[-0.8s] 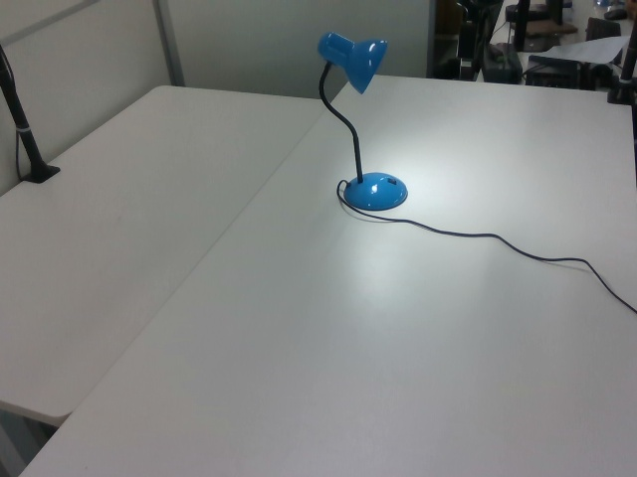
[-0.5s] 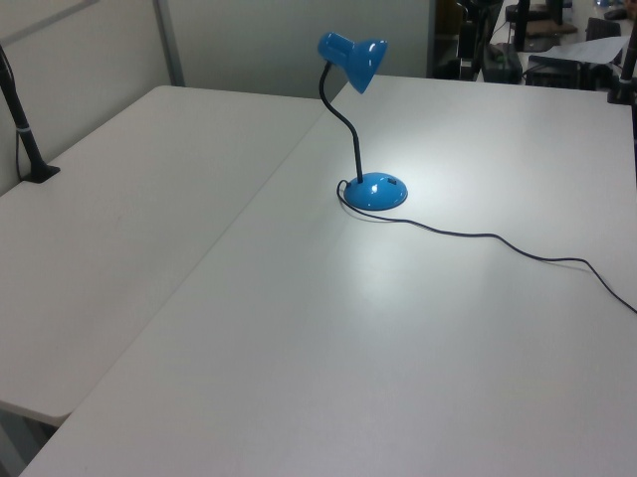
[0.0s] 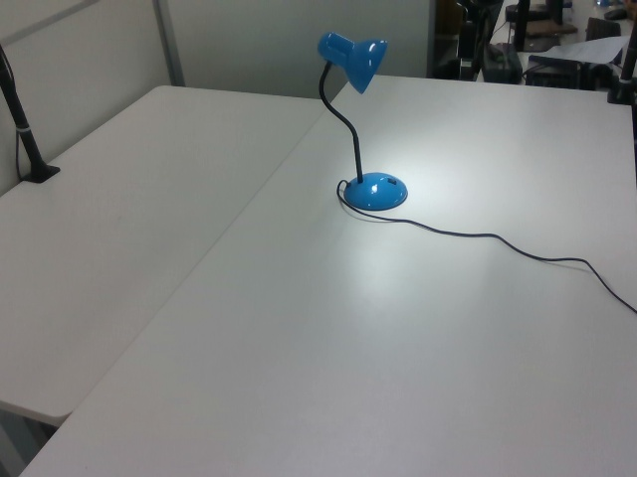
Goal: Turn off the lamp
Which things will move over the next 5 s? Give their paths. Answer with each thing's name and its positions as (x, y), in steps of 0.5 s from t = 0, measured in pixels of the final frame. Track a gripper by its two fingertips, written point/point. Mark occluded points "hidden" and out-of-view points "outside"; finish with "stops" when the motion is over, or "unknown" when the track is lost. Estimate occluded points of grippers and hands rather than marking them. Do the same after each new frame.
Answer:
gripper: (477, 58)/(467, 78) (476, 67)/(471, 81) (475, 77)/(475, 77) (475, 82)/(475, 82) (459, 107)/(459, 107) (434, 135)/(434, 135) (417, 156)/(417, 156) (406, 169)/(406, 169) (404, 170)/(404, 170) (404, 170)/(404, 171) (399, 174)/(399, 174)

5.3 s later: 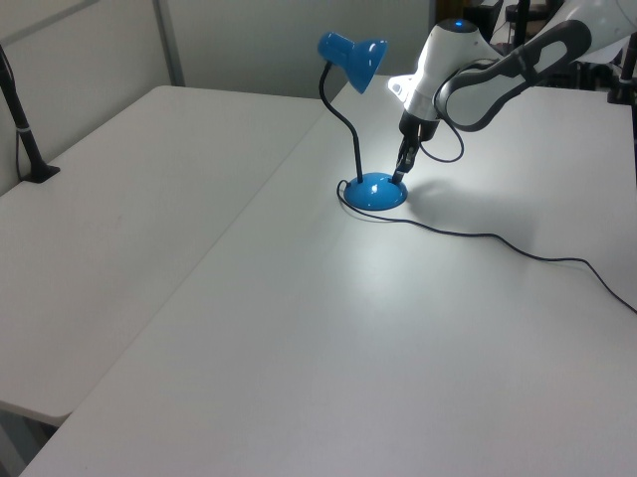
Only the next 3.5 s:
gripper: (396, 179)/(396, 179) (396, 180)/(396, 180) (400, 183)/(400, 183) (428, 174)/(428, 174) (450, 134)/(449, 136) (457, 94)/(454, 104) (471, 76)/(460, 96) (481, 59)/(467, 78)

